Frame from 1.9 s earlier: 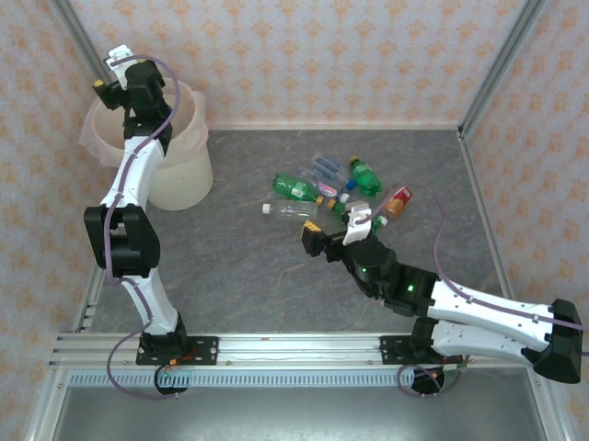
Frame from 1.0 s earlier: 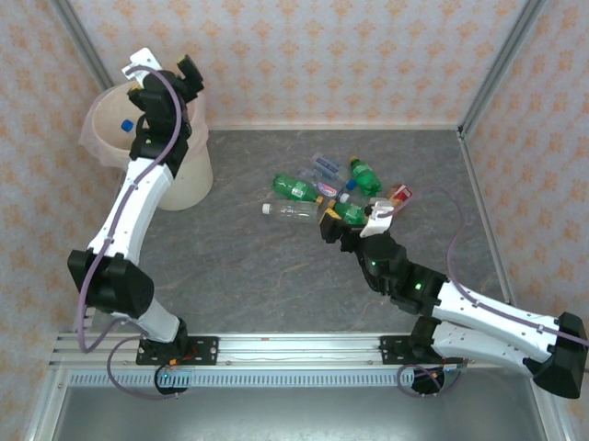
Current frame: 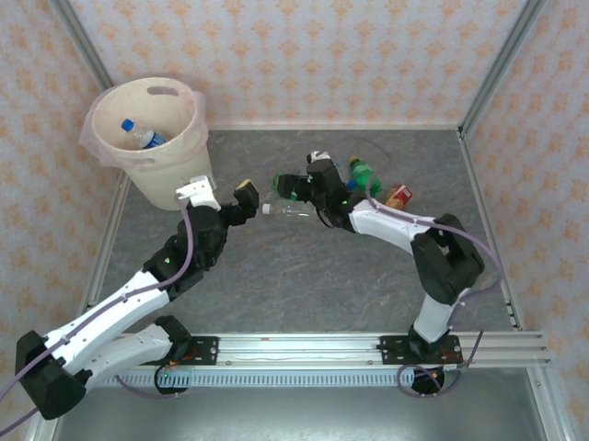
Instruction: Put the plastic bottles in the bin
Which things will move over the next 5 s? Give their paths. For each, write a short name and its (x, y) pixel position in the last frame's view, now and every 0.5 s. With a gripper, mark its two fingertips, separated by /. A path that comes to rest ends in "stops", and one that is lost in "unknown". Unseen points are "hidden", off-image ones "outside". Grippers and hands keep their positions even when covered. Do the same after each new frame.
clear unlabelled bottle with white cap: (292, 210) (292, 210) (290, 210) (282, 225) (283, 230) (284, 234) (285, 231) (289, 223) (296, 220) stops
robot's left gripper: (214, 190)/(247, 182) (199, 199)/(230, 190) (198, 205)/(228, 197) (198, 207)/(228, 198) (197, 215)/(224, 204) (204, 220)/(227, 207) (217, 220)/(239, 207) (240, 209)/(257, 197) (267, 206)/(279, 197) (271, 195)/(281, 188) (281, 196)/(287, 193)
robot's right gripper: (284, 181)/(313, 182) (279, 193)/(308, 189) (281, 209)/(308, 201) (274, 228)/(301, 216) (280, 250)/(306, 236) (284, 252)/(304, 241) (289, 249)/(307, 240) (291, 245)/(309, 235) stops

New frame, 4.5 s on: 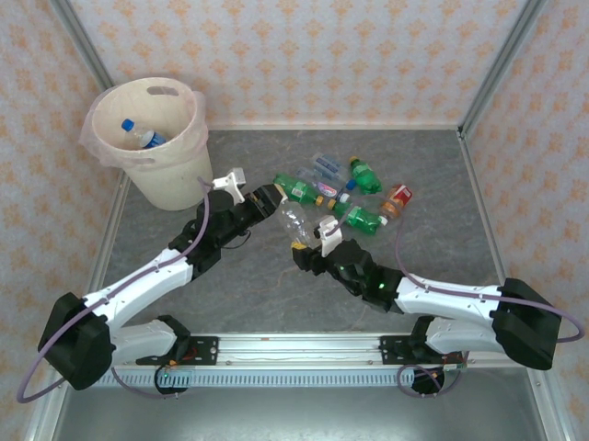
clear unlabelled bottle with white cap: (294, 221) (295, 223) (269, 195) (242, 167) (187, 129) hidden hidden hidden hidden hidden hidden
robot's left gripper: (271, 195)/(281, 189) (281, 196)/(287, 193) (275, 189)/(280, 187) (212, 136)/(220, 133) (129, 86)/(138, 80) (106, 74)/(115, 68) (112, 58)/(121, 52) (116, 71)/(124, 66) (102, 79)/(135, 61) (112, 79)/(145, 61) (137, 71)/(171, 57)
robot's right gripper: (295, 243)/(314, 232) (295, 244)/(313, 233) (291, 243)/(320, 228) (299, 233)/(329, 218) (309, 234)/(338, 220) stops

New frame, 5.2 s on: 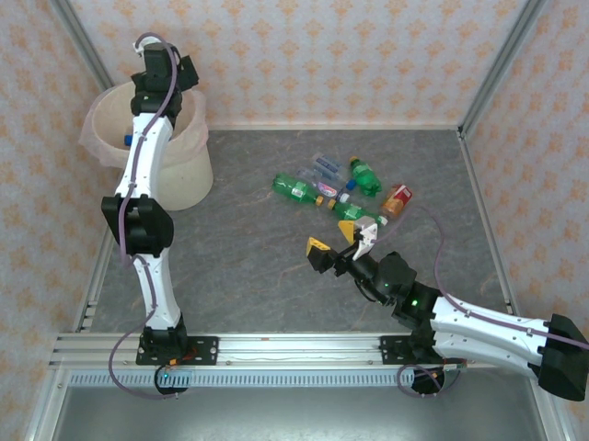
green bottle with yellow cap: (355, 215) (355, 215) (355, 215) (355, 215) (355, 215) (355, 215) (355, 216) (353, 217) (346, 219) (342, 221) (339, 221)
robot's left gripper: (145, 78)/(178, 65) (131, 89)/(164, 75) (112, 91)/(143, 70) (169, 84)/(204, 65) (236, 127)/(274, 121) (252, 182)/(287, 181) (258, 200)/(291, 198) (251, 203)/(283, 199) (249, 206)/(282, 201) (250, 205)/(282, 200) (244, 209)/(275, 202)
robot's right gripper: (311, 238)/(339, 223) (311, 238)/(339, 223) (311, 238)/(339, 223) (318, 231)/(348, 221) (339, 210)/(370, 212) (351, 196)/(381, 206) (353, 192)/(380, 204) (348, 200)/(375, 210) (335, 210)/(363, 218) (336, 220)/(365, 226) (327, 227)/(354, 230)

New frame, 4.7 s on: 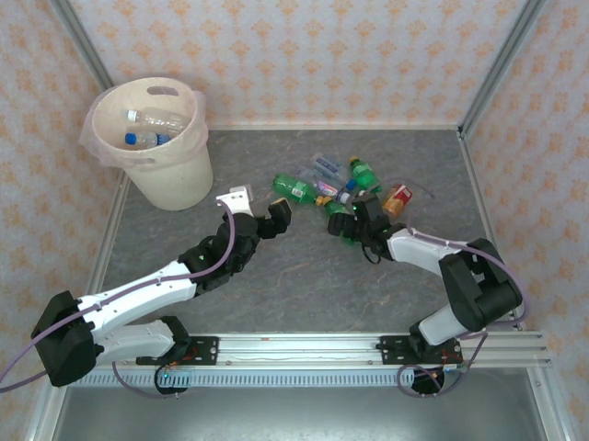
green bottle with yellow cap: (341, 221) (337, 221) (331, 221) (315, 221) (308, 222) (309, 222) (298, 211) (278, 192) (237, 162) (178, 126) (153, 114)
robot's left gripper: (250, 205)/(282, 200) (238, 209)/(269, 201) (234, 210)/(263, 201) (250, 202)/(272, 192) (278, 199)/(293, 192) (294, 200)/(302, 195) (293, 195)/(297, 193) (269, 170)/(275, 168) (212, 132)/(221, 129) (115, 88)/(125, 81) (99, 77)/(108, 71)
robot's right gripper: (335, 223)/(362, 227) (326, 228)/(352, 230) (326, 232)/(344, 232) (311, 237)/(330, 232) (304, 238)/(323, 229) (305, 237)/(324, 229) (301, 236)/(330, 225) (308, 228)/(341, 217) (316, 222)/(347, 212) stops

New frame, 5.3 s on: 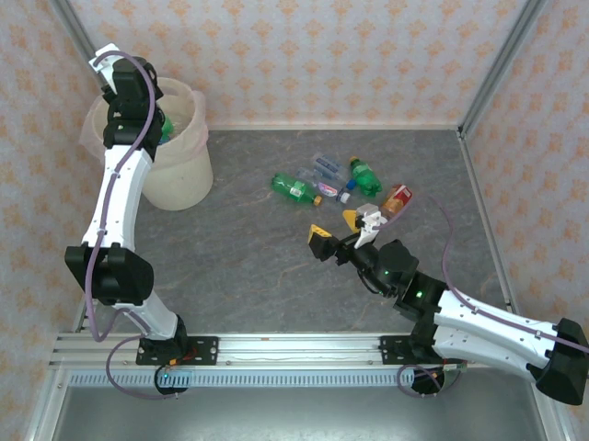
green bottle with yellow cap: (154, 119) (179, 130) (179, 130) hidden (179, 130) stops
amber bottle with red label: (395, 203) (395, 203) (395, 203) (395, 203) (395, 203) (395, 203) (395, 202) (396, 200) (395, 192) (366, 185) (320, 201)
robot's left gripper: (112, 84)/(128, 74) (112, 87)/(146, 64) (159, 103)/(193, 83) (215, 154)/(248, 144) (264, 205)/(294, 203) (266, 205)/(295, 202) (265, 206)/(295, 203) (265, 206)/(294, 203) (264, 206)/(293, 202) (269, 202)/(296, 197) (280, 203)/(304, 200)
robot's right gripper: (313, 226)/(343, 213) (314, 225)/(343, 213) (332, 208)/(364, 211) (368, 196)/(396, 211) (382, 207)/(401, 222) (377, 212)/(394, 225) (376, 210)/(390, 221) (380, 211)/(388, 217) (386, 208)/(394, 213) (354, 203)/(363, 204) (313, 229)/(322, 225)

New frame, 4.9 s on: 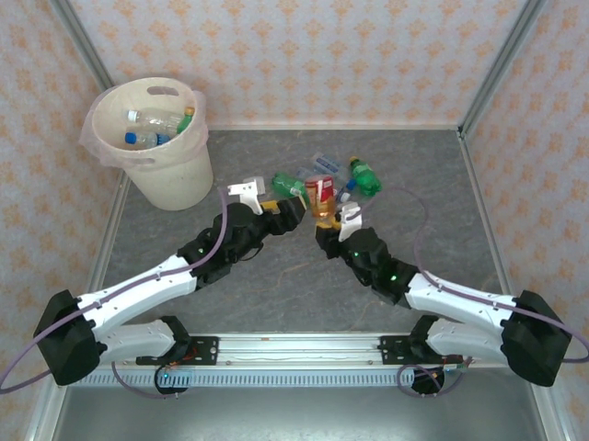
amber bottle with red label: (322, 200) (313, 205) (304, 209) (297, 208) (275, 188) (224, 149) (180, 112) hidden hidden (156, 129) hidden
robot's left gripper: (276, 202)/(301, 198) (290, 203)/(311, 201) (293, 201)/(305, 200) (292, 200)/(304, 198) (274, 186)/(287, 185) (214, 145)/(233, 140) (154, 108)/(174, 100) (122, 89)/(139, 78) (114, 80)/(130, 69) (111, 85)/(143, 63) (119, 86)/(150, 63)
robot's right gripper: (320, 223)/(329, 219) (304, 235)/(313, 229) (303, 234)/(312, 229) (295, 235)/(326, 220) (303, 226)/(337, 212) (302, 221)/(335, 206) (302, 225)/(333, 209) (309, 227)/(338, 210) stops

